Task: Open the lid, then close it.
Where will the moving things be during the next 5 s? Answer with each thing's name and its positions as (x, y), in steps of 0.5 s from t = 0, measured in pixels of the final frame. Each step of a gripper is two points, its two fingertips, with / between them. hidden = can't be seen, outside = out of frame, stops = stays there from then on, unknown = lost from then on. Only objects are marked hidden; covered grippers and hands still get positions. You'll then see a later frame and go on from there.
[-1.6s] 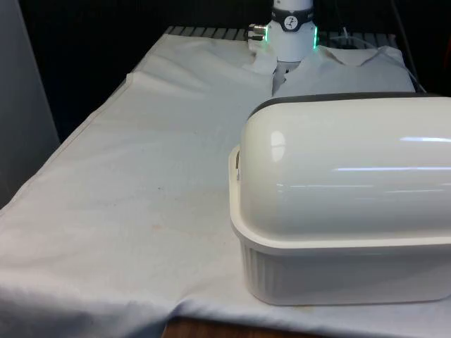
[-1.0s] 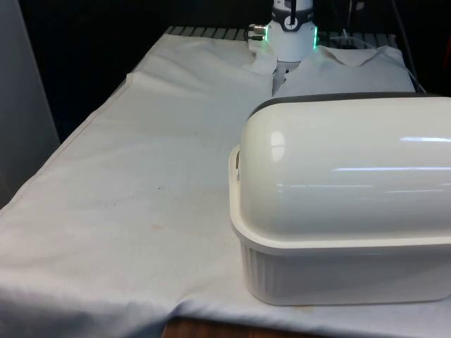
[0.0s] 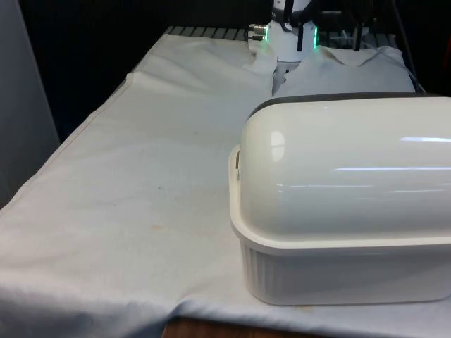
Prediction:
black two-finger gripper: (300, 50)/(356, 50) (297, 63)/(353, 62) (295, 75)/(350, 74) (295, 88)/(350, 88) (294, 105)/(350, 104) (298, 120)/(345, 118) (319, 130)/(326, 130) (323, 125)/(329, 125) (328, 124)/(333, 124) (332, 123)/(337, 123) (332, 119)/(338, 119)

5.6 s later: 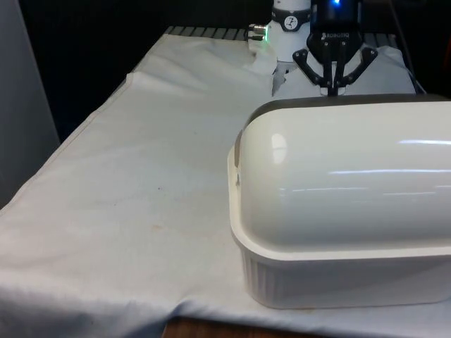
black two-finger gripper: (330, 113)/(335, 113) (330, 103)/(336, 103) (333, 88)/(340, 88) (344, 89)/(350, 89) (357, 83)/(364, 83) (369, 66)/(376, 66) (379, 33)/(387, 33) (385, 6)/(393, 6) outside outside outside

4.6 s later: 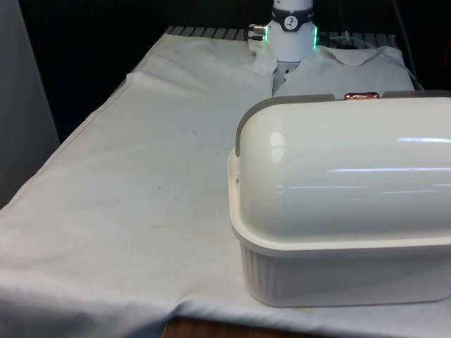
black two-finger gripper: outside outside outside (360, 44)/(438, 44) (379, 54)/(421, 54) (393, 79)/(404, 79) (388, 100)/(396, 100) (386, 104)/(394, 104) (384, 96)/(392, 96) (383, 93)/(391, 93) (382, 97)/(390, 97)

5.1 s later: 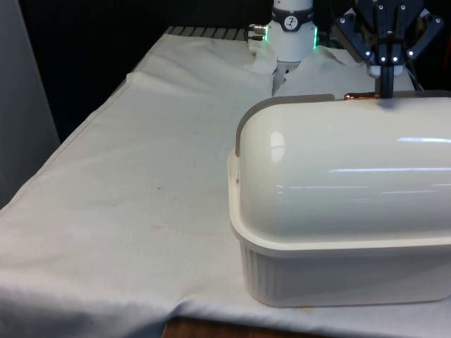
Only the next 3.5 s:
translucent gray box lid with copper handle: (351, 113) (350, 111) (349, 109) (347, 108) (344, 109) (342, 112) stops
black two-finger gripper: (382, 98)/(390, 98) (378, 97)/(386, 97) (375, 95)/(382, 95) (371, 94)/(378, 94) (362, 97)/(369, 97) (356, 100)/(362, 100) (352, 104)/(358, 104) (345, 100)/(351, 100)

